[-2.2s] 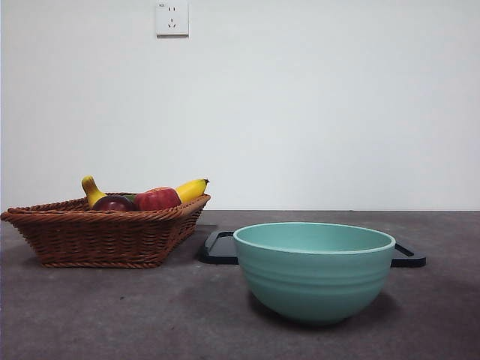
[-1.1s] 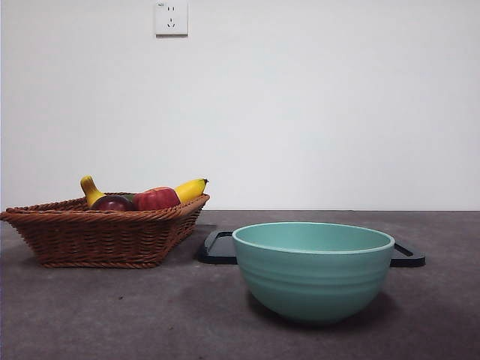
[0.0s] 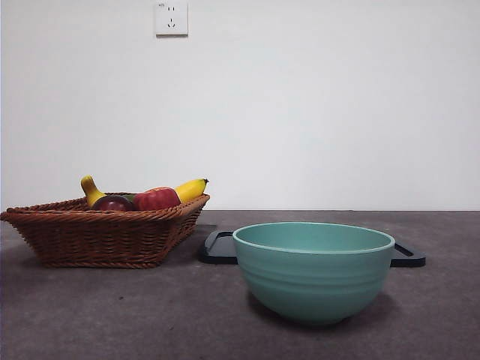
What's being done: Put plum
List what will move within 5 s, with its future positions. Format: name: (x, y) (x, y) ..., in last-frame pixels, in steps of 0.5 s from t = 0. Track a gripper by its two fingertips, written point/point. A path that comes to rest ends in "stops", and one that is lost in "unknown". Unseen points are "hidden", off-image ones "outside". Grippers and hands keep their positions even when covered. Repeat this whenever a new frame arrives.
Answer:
dark purple plum: (114, 215) (114, 215) (114, 215) (114, 215) (114, 215) (113, 215) (110, 215) (165, 116) (253, 121) (312, 217) (313, 255)
left gripper: outside outside outside (36, 95)/(89, 72) (85, 183)/(134, 180) (92, 214)/(137, 214) (94, 220)/(131, 218) (145, 125)/(187, 107) (229, 131)/(281, 112) (286, 221)/(344, 218) (290, 255)/(348, 260)

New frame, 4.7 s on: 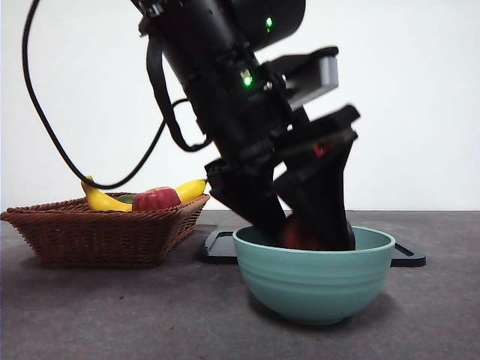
dark purple plum: (315, 247) (311, 263) (311, 263) (311, 263) (311, 263) (311, 263) (311, 263) (311, 263) (284, 187) (289, 188) (292, 214)
teal bowl: (313, 272) (313, 272) (313, 272) (313, 272) (313, 272) (313, 272) (313, 272) (313, 272) (285, 194) (290, 193) (293, 220)
left gripper: (289, 249)/(347, 254) (290, 258)/(349, 262) (255, 111)/(305, 92) (140, 41)/(168, 10) (65, 78)/(89, 17) (55, 101)/(83, 25) stops
right gripper: outside outside outside outside outside (477, 28)/(478, 79) (389, 141)/(427, 172) (351, 235)/(372, 242) (324, 176)/(335, 179) (324, 178)/(332, 181) (325, 205)/(332, 209)

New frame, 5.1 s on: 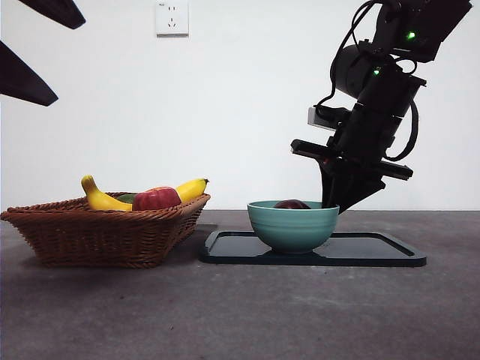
dark purple plum: (292, 220) (292, 220) (292, 220) (292, 220) (292, 220) (292, 220) (292, 220) (292, 220) (292, 220) (287, 198) (271, 119)
left gripper: (55, 101)/(83, 25) (56, 101)/(83, 25) (66, 92)/(93, 16) (68, 91)/(95, 15) (68, 91)/(95, 15) (148, 70)/(189, 17) (244, 117)/(284, 94) (270, 184)/(310, 177) (281, 210)/(318, 209) (278, 199)/(310, 195) (258, 116)/(293, 109)
right gripper: (325, 211)/(332, 215) (342, 119)/(353, 122) outside outside outside outside outside outside outside outside outside

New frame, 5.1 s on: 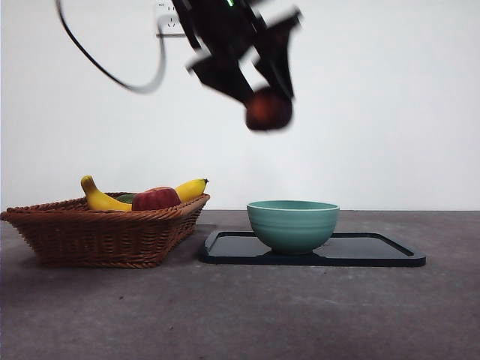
dark purple plum: (269, 109) hidden (75, 66) (94, 157) (100, 207) (101, 218) stops
left gripper: (256, 106)/(291, 99) outside (56, 60)/(103, 52) (81, 148)/(121, 146) (92, 202)/(128, 202) (86, 214)/(128, 213) (83, 178)/(126, 170) (82, 97)/(120, 62) (61, 69)/(87, 4) (59, 67)/(84, 0) (59, 67)/(84, 0)

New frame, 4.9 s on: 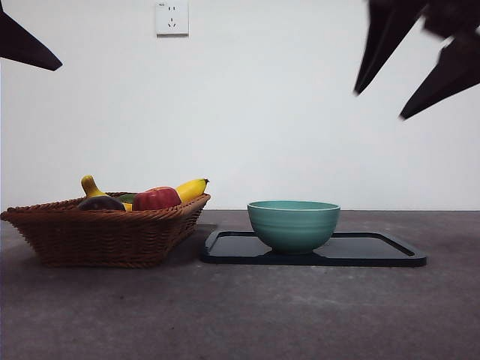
teal bowl: (293, 227) (293, 227) (293, 223) (297, 132) (368, 44) (349, 158) (316, 248) (310, 269) stops
right gripper: (356, 92)/(402, 117) (318, 181)/(358, 193) (323, 210)/(334, 215) (332, 123)/(340, 127) (411, 29)/(425, 36) (389, 136)/(404, 142) (353, 224)/(368, 227) (344, 210)/(367, 216) (335, 119)/(376, 134) (400, 9)/(437, 58) (404, 9)/(440, 58)

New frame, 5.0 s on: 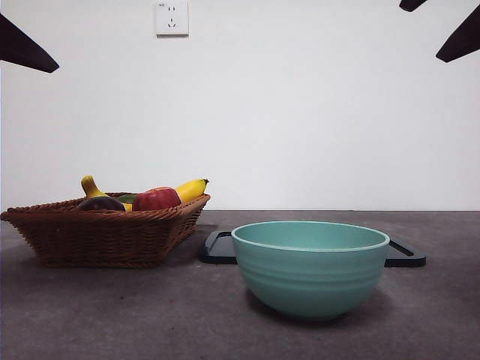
left gripper: (56, 69)/(82, 0) (63, 53)/(77, 17) (67, 40)/(73, 31) (67, 39)/(73, 31) (67, 39)/(73, 31) outside outside outside outside outside outside
right gripper: (403, 8)/(440, 58) (414, 23)/(431, 46) (420, 31)/(427, 39) stops

